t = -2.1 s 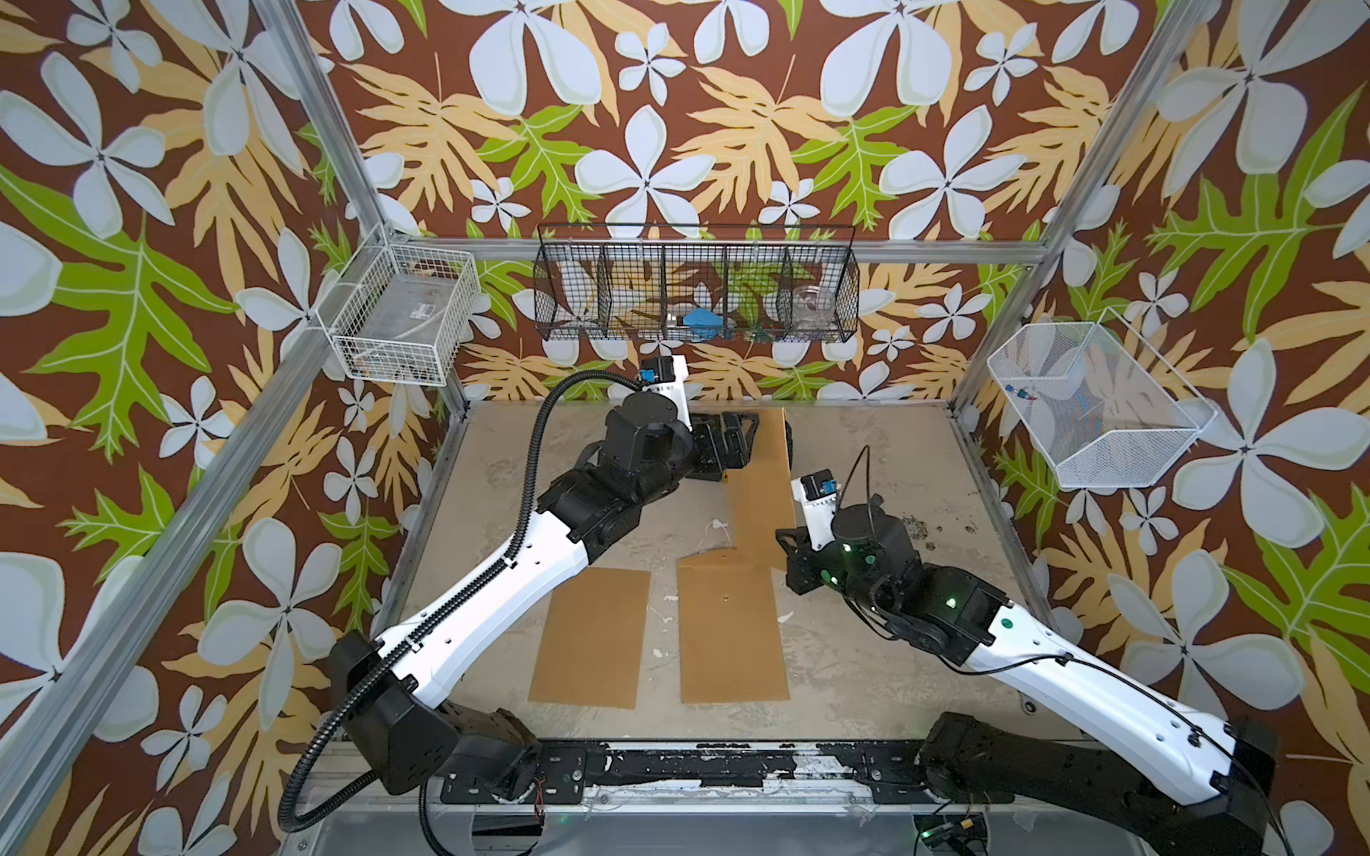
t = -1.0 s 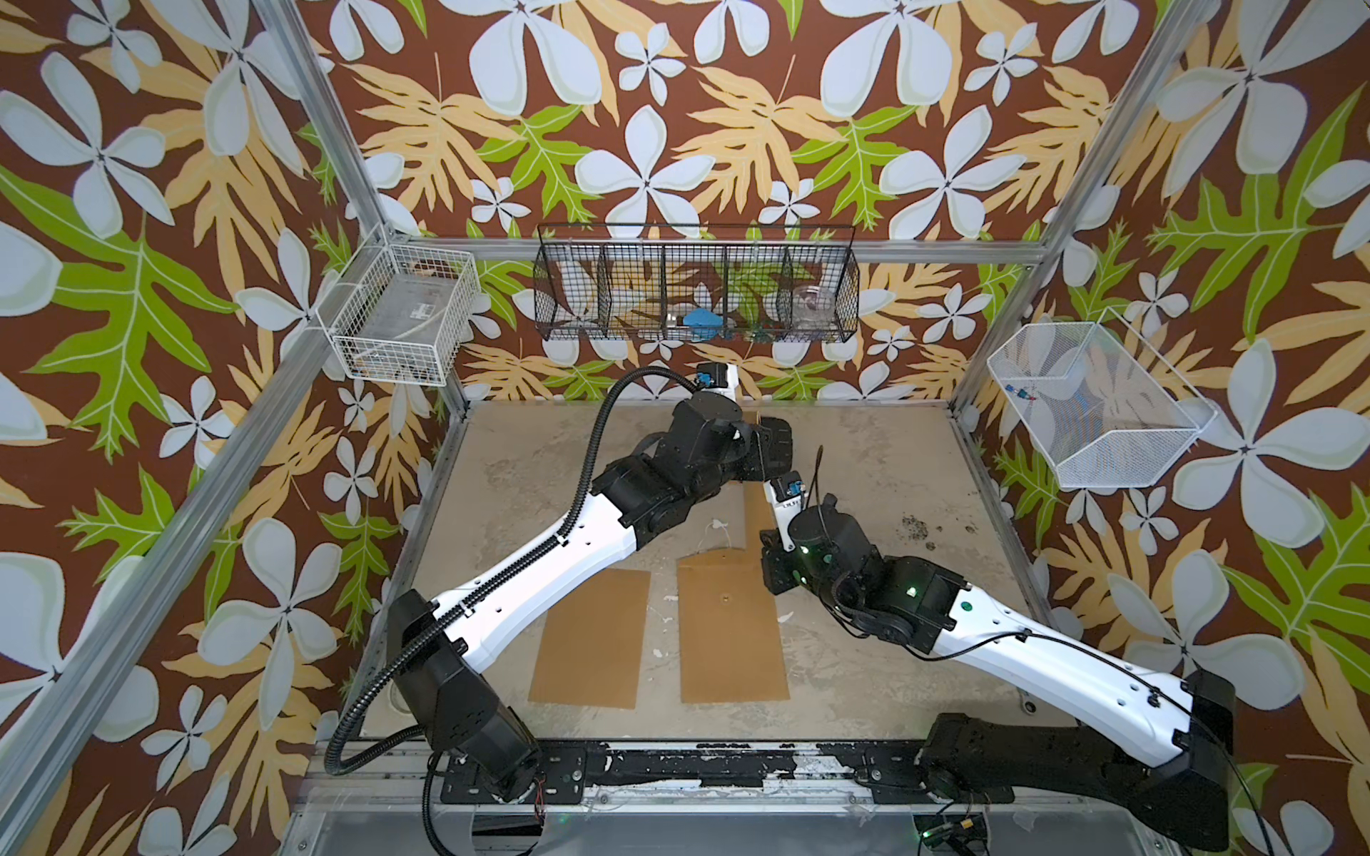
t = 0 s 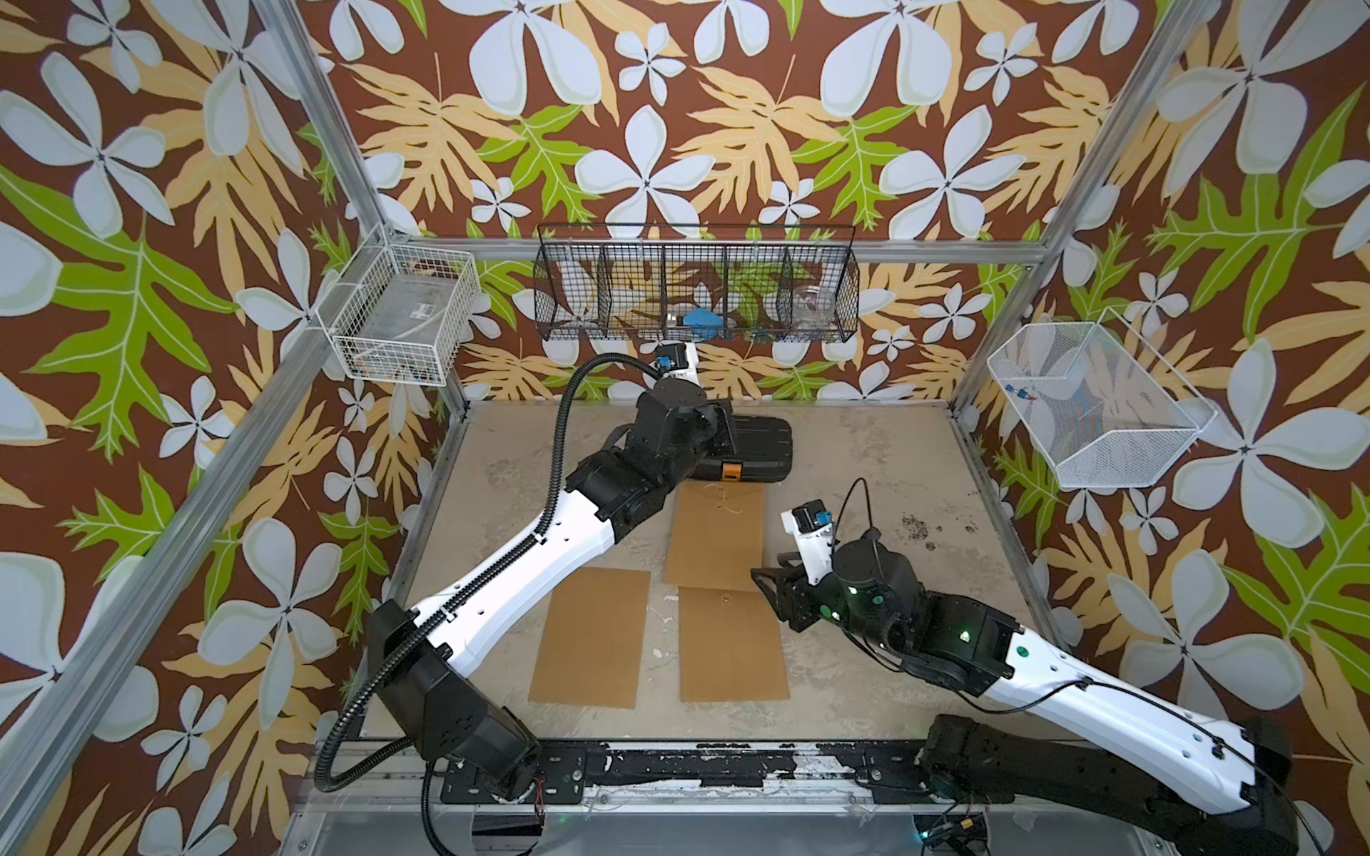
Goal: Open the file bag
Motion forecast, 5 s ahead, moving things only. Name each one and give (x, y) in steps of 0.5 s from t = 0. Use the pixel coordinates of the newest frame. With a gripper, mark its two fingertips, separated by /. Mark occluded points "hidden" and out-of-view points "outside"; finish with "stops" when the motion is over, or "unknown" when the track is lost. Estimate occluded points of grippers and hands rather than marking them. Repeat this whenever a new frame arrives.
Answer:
robot's left gripper: (727, 407)/(728, 407) (676, 475)/(691, 474) (669, 526)/(689, 525) (662, 535)/(680, 533) (664, 538)/(681, 535) (666, 540)/(682, 538) (667, 531)/(685, 528) (638, 498)/(672, 491) (640, 488)/(663, 484) (658, 473)/(667, 474) (663, 468)/(667, 469)
robot's right gripper: (752, 572)/(777, 559) (787, 551)/(820, 546) (775, 547)/(803, 549) (756, 549)/(781, 552) (739, 542)/(760, 546) (735, 533)/(746, 536) (736, 531)/(737, 531) (739, 522)/(740, 522) (754, 511)/(754, 510) (762, 522)/(763, 521) (755, 528)/(755, 528)

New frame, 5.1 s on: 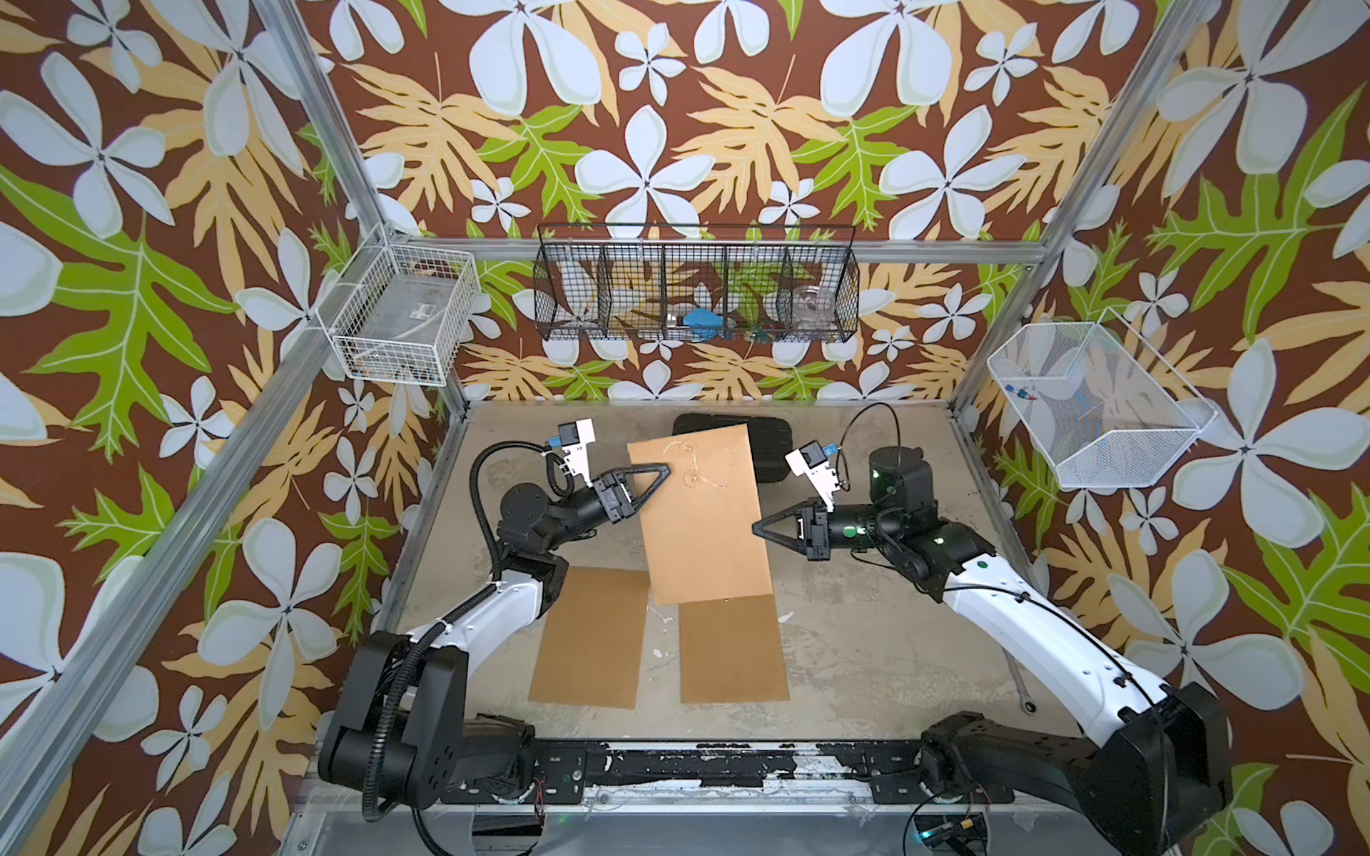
brown paper file bag with string: (700, 516) (698, 516) (687, 503) (686, 517) (692, 528) (693, 533) (694, 535) stops
robot's left gripper: (664, 469)/(667, 469) (666, 469)/(666, 469) (658, 458)/(659, 458) (662, 476)/(663, 477) (670, 487)/(671, 487) (673, 488)/(674, 489) (675, 493)/(676, 493) stops
robot's right gripper: (754, 529)/(754, 528) (752, 526)/(753, 526) (772, 514)/(780, 510) (736, 504)/(743, 499) (723, 505)/(730, 502) (716, 509)/(722, 506) (715, 508)/(718, 507) (719, 502)/(719, 502) (713, 497)/(713, 497) (693, 500)/(693, 500) (676, 514)/(677, 513)

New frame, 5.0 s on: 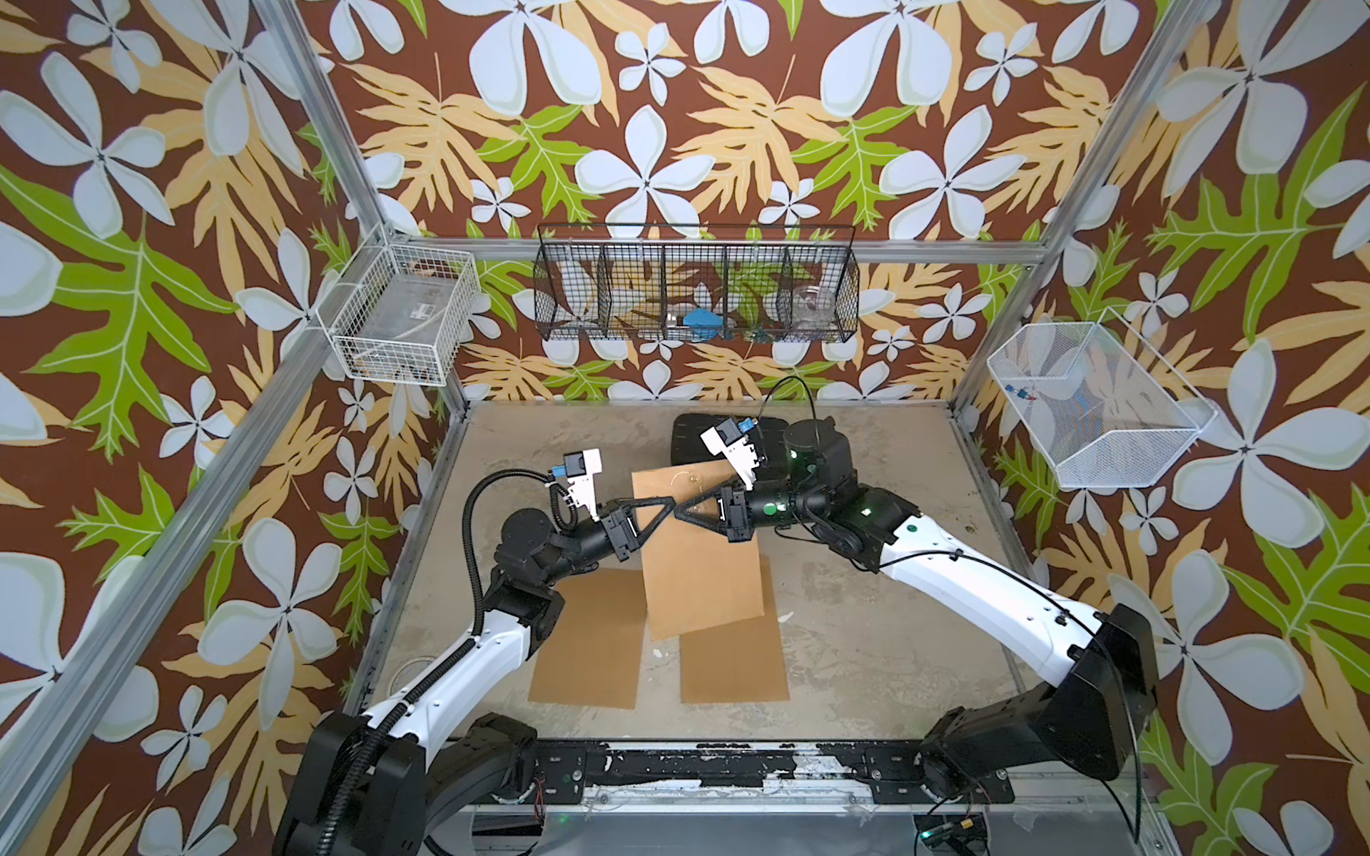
brown paper file bag with string: (698, 546) (693, 523) (691, 511) (690, 522) (692, 536) (692, 529) (693, 522) (693, 514) (691, 501) (693, 507) (698, 524)
robot's left gripper: (672, 501)/(673, 501) (666, 475)/(667, 476) (663, 469)/(664, 470) (662, 480)/(662, 480) (666, 496)/(666, 496) (667, 500)/(668, 500) (664, 491)/(665, 491) (664, 469)/(665, 470) (662, 460)/(663, 460) (662, 465)/(662, 465) (667, 482)/(667, 482)
robot's right gripper: (676, 512)/(676, 512) (696, 528)/(696, 528) (725, 514)/(726, 514) (740, 492)/(741, 492) (720, 475)/(720, 474) (666, 477)/(667, 476) (649, 503)/(650, 502) (683, 530)/(684, 530) (723, 521)/(723, 521) (755, 493)/(756, 493) (759, 460)/(760, 460)

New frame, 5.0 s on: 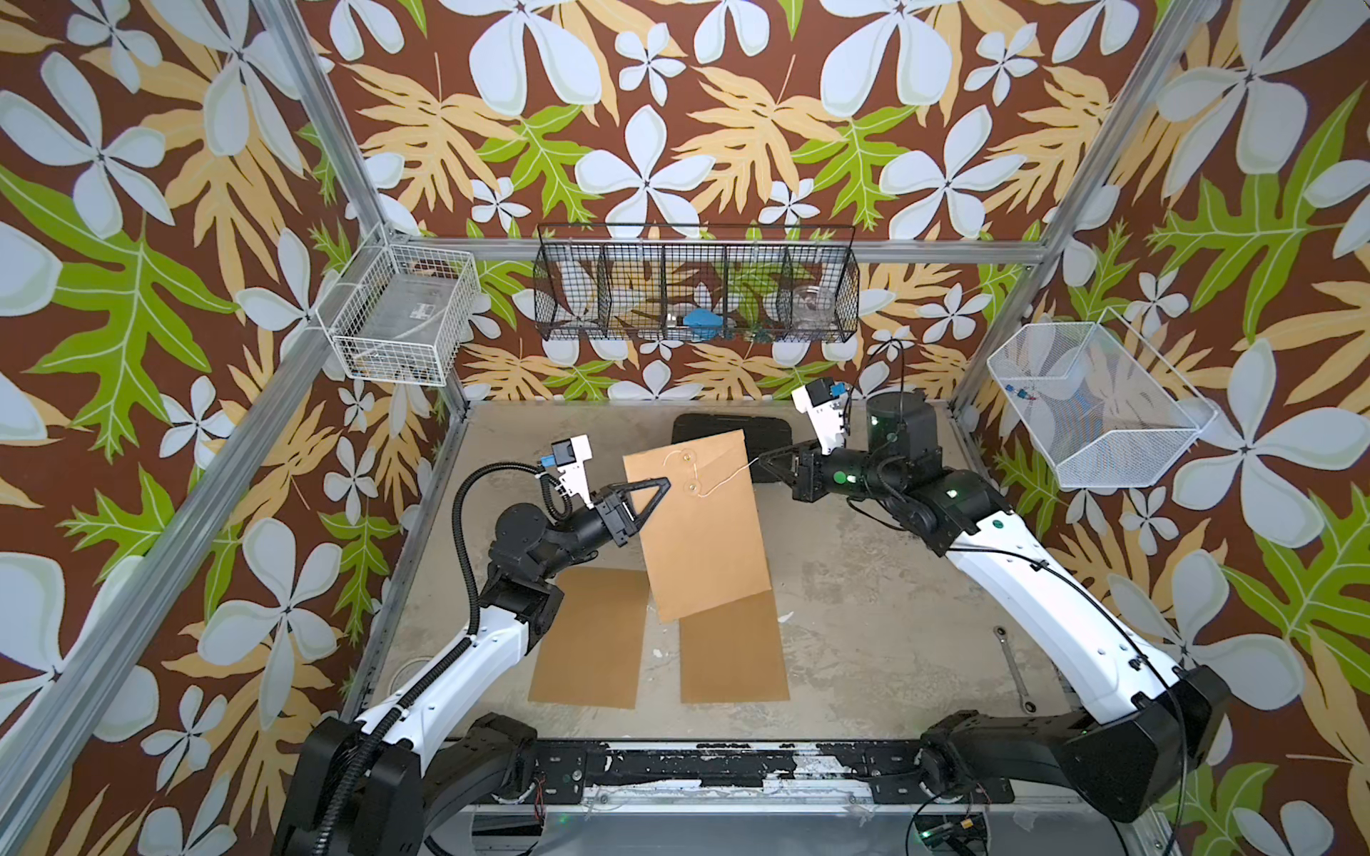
robot's left gripper: (667, 482)/(667, 482) (669, 497)/(670, 497) (671, 497)/(672, 498) (670, 496)/(671, 496) (669, 478)/(670, 478) (664, 459)/(664, 459) (658, 455)/(659, 455) (656, 460)/(656, 460) (657, 469)/(657, 469) (662, 483)/(662, 483) (666, 483)/(667, 483)
robot's right gripper: (759, 460)/(760, 460) (741, 435)/(741, 435) (662, 464)/(662, 464) (614, 481)/(614, 480) (659, 512)/(660, 511) (717, 535)/(718, 534) (746, 534)/(747, 533) (774, 512)/(775, 512) (790, 495)/(791, 494) (788, 479)/(796, 476) (814, 478)/(837, 471)

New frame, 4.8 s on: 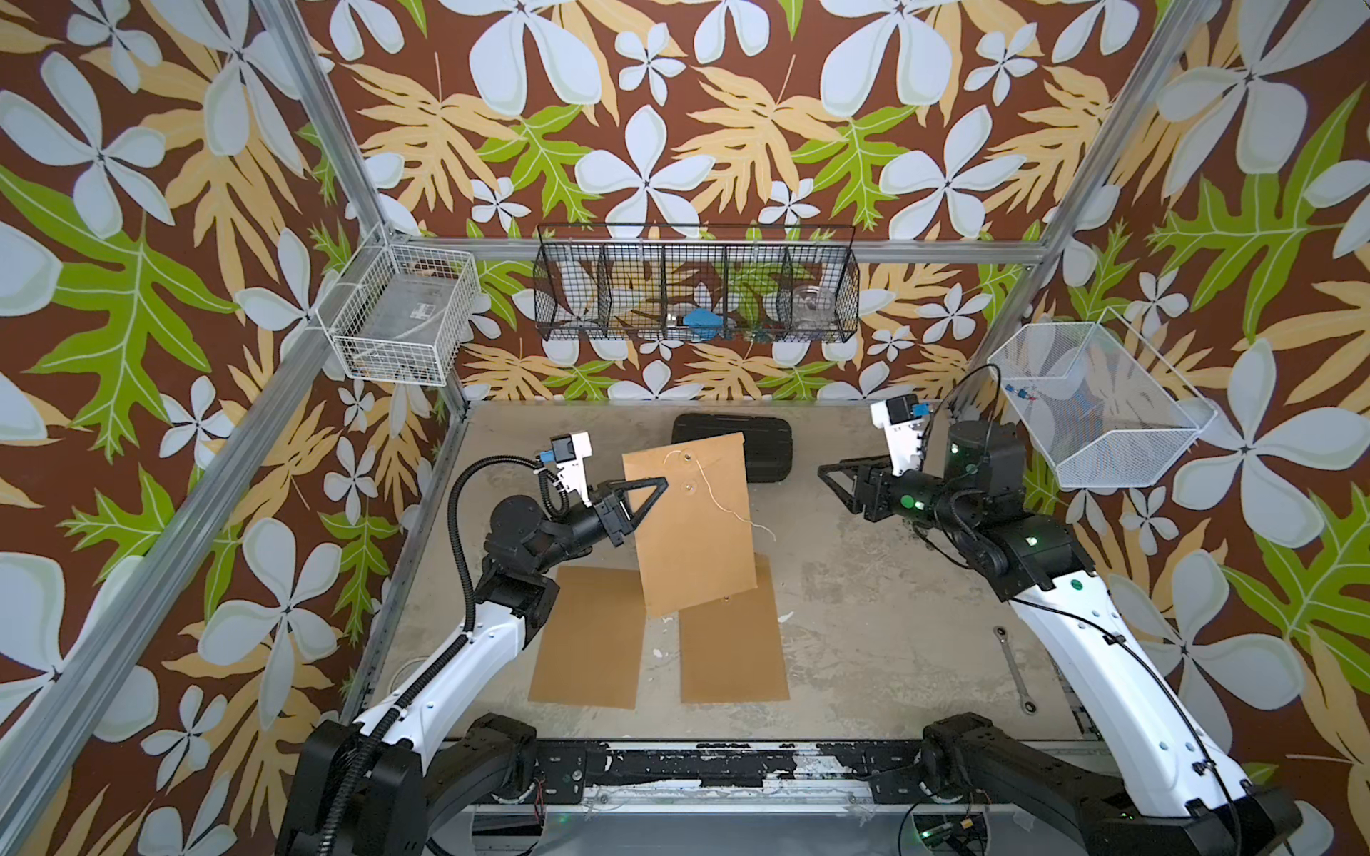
brown paper file bag with string: (691, 524) (704, 535) (717, 544) (723, 554) stops
robot's left gripper: (664, 481)/(664, 481) (680, 491)/(680, 492) (693, 499)/(693, 499) (699, 508)/(699, 509) (707, 516)/(707, 516) (707, 518)/(708, 519) (707, 518)/(707, 518) (709, 495)/(711, 499) (712, 493)/(712, 494) (704, 482)/(705, 483) (702, 479)/(703, 480)
robot's right gripper: (818, 471)/(838, 465) (793, 493)/(811, 485) (767, 506)/(782, 495) (761, 493)/(773, 482) (762, 481)/(771, 471) (764, 479)/(768, 473) (765, 477)/(765, 477) (766, 488)/(766, 488) (767, 492)/(767, 491) (773, 515)/(777, 508) (776, 535)/(778, 532)

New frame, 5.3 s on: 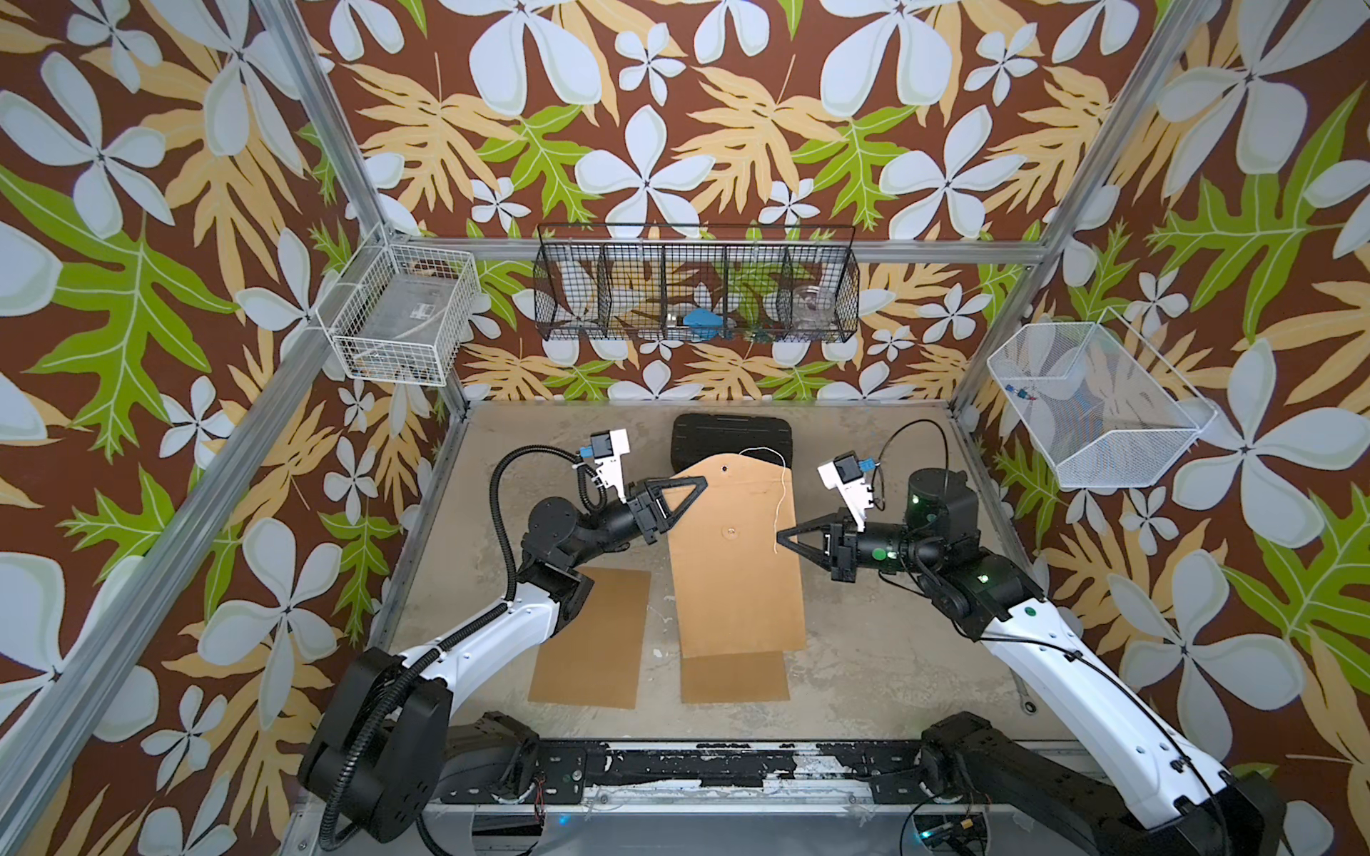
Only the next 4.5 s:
brown paper file bag with string: (734, 559) (752, 549) (800, 546) (843, 564) (844, 594) (835, 609) (833, 613) stops
robot's left gripper: (703, 480)/(703, 480) (666, 471)/(671, 474) (647, 482)/(654, 484) (640, 497)/(649, 500) stops
robot's right gripper: (778, 536)/(779, 536) (787, 522)/(788, 522) (826, 516)/(827, 515) (857, 542)/(858, 542) (854, 562)/(855, 562) (851, 572)/(852, 572) (849, 576)/(850, 576) (852, 578)/(857, 578) (855, 576)/(867, 576) (859, 577)/(872, 577)

